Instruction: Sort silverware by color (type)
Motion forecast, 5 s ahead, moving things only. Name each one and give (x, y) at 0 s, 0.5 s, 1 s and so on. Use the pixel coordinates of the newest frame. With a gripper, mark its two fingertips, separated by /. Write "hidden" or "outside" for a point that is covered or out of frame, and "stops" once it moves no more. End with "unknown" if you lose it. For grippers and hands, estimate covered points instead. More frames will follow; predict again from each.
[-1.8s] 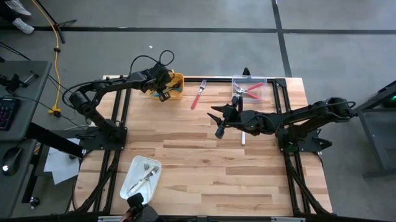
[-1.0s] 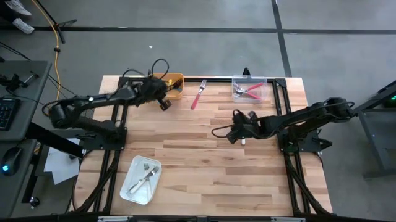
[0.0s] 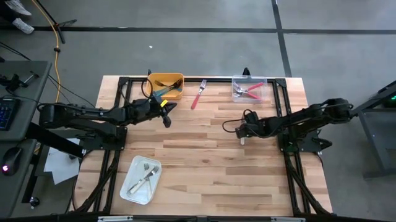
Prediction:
white-handled fork: (243, 129) (243, 129) (243, 130) (244, 131) (243, 132) (238, 131) (231, 130) (225, 129) (225, 129) (224, 129) (222, 131)
robot's left gripper: (177, 104)/(177, 104) (177, 104)/(177, 104) (177, 104)/(177, 104) (177, 104)/(177, 104) (177, 105)/(177, 105) (177, 105)/(177, 105) (177, 105)/(177, 105) (181, 111)/(181, 112) (186, 114)/(186, 114) stops
robot's right gripper: (243, 127)/(247, 125) (241, 128)/(245, 126) (243, 130)/(247, 129) (244, 131)/(245, 131) (237, 132)/(237, 132) (237, 132)/(240, 130) (238, 132)/(239, 132) (217, 124)/(217, 124) (224, 129)/(225, 125) (222, 131)/(222, 126) (222, 131)/(222, 131)

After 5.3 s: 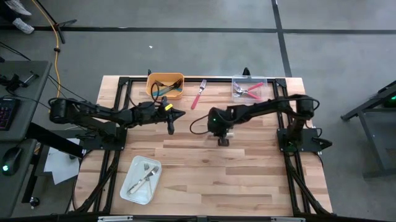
white-handled fork: (218, 133) (221, 133) (221, 132) (210, 129) (199, 126) (190, 124) (185, 122) (184, 122) (184, 122) (179, 125) (174, 131)
robot's left gripper: (186, 113)/(186, 113) (185, 112)/(185, 112) (185, 112)/(185, 112) (185, 112)/(185, 112) (185, 111)/(185, 111) (178, 110)/(178, 110) (181, 117)/(180, 121) (189, 122)/(188, 127) (189, 120)/(189, 126) (193, 122)/(193, 123) (179, 133)/(179, 133)
robot's right gripper: (214, 135)/(214, 135) (212, 136)/(212, 136) (213, 134)/(213, 130) (215, 134)/(215, 133) (201, 129)/(201, 128) (188, 123)/(188, 122) (186, 124)/(186, 123) (186, 125)/(186, 124) (186, 124)/(186, 123) (186, 124)/(186, 120) (186, 123)/(187, 116)

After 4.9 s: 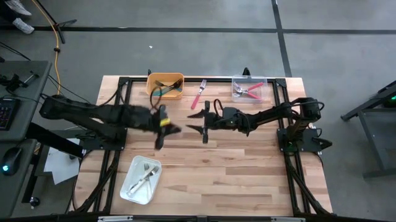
white-handled fork: (175, 129) (167, 138) (150, 158) (143, 176) (142, 181) (142, 183) stops
robot's left gripper: (182, 129)/(182, 129) (175, 138)/(175, 138) (156, 158)/(156, 158) (150, 177)/(150, 177) (150, 178)/(150, 180) (145, 177)/(145, 180) (144, 173)/(144, 179) (169, 140)/(170, 142) (191, 109)/(193, 114) (196, 96)/(199, 101) (193, 98)/(197, 102)
robot's right gripper: (186, 125)/(187, 117) (186, 123)/(187, 117) (187, 122)/(187, 116) (187, 123)/(187, 117) (187, 123)/(188, 117) (188, 122)/(189, 116) (189, 122)/(189, 116) (202, 112)/(203, 109) (207, 109)/(207, 109) (214, 106)/(214, 106) (214, 107)/(214, 107)

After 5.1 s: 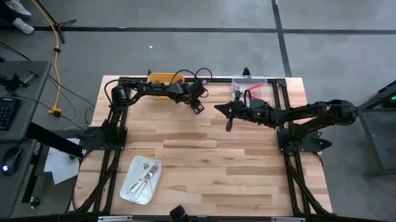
pink-handled fork: (199, 94) (200, 98) (202, 104) (202, 105) (200, 107) (200, 111) (202, 117) (213, 116) (224, 107) (227, 107) (222, 112)
robot's left gripper: (193, 98)/(196, 102) (191, 102)/(192, 102) (194, 100)/(194, 100) (198, 102)/(201, 107) (196, 106)/(200, 111) (196, 113)/(196, 114) (197, 119)/(197, 120) (205, 118)/(205, 120) (217, 109)/(217, 110) (221, 112)/(222, 113) (222, 112)/(222, 112)
robot's right gripper: (214, 107)/(214, 107) (214, 107)/(214, 107) (215, 107)/(215, 107) (215, 109)/(216, 105) (215, 109)/(216, 105) (215, 110)/(216, 107) (224, 126)/(226, 123) (225, 130)/(227, 126) (220, 121)/(225, 114) (221, 114)/(225, 108) (221, 111)/(222, 110)

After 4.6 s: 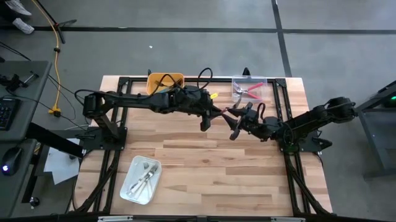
pink-handled fork: (228, 108) (221, 113) (215, 114) (213, 112) (213, 112) (214, 112) (218, 112) (223, 108) stops
robot's left gripper: (221, 112)/(222, 113) (222, 112)/(222, 112) (215, 118)/(215, 118) (203, 125)/(203, 125) (190, 123)/(190, 123) stops
robot's right gripper: (222, 114)/(225, 108) (220, 111)/(221, 111) (222, 116)/(223, 115) (219, 115)/(222, 110) (209, 112)/(213, 108) (210, 111)/(211, 109) (213, 111)/(213, 111) (233, 95)/(233, 95) (221, 107)/(221, 102) (221, 107)/(221, 103) (220, 109)/(220, 105)

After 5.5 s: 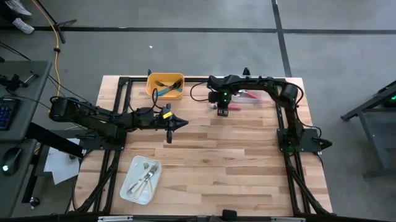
pink-handled fork: (225, 107) (232, 97) (242, 90) (248, 90) (248, 92) stops
robot's left gripper: (188, 123)/(188, 123) (188, 123)/(188, 123) (188, 123)/(188, 123) (183, 120)/(183, 120) (174, 120)/(174, 120) (164, 123)/(164, 123) (158, 124)/(158, 124) (154, 122)/(154, 122) (154, 119)/(154, 119) (154, 114)/(154, 114) (154, 114)/(154, 114)
robot's right gripper: (222, 110)/(222, 109) (221, 107)/(221, 106) (237, 82)/(237, 82) (245, 88)/(245, 88) (240, 82)/(241, 80) (228, 94)/(228, 94) (238, 111)/(238, 111) (247, 112)/(247, 112) (251, 110)/(251, 110) (254, 103)/(254, 103) (254, 103)/(254, 103)

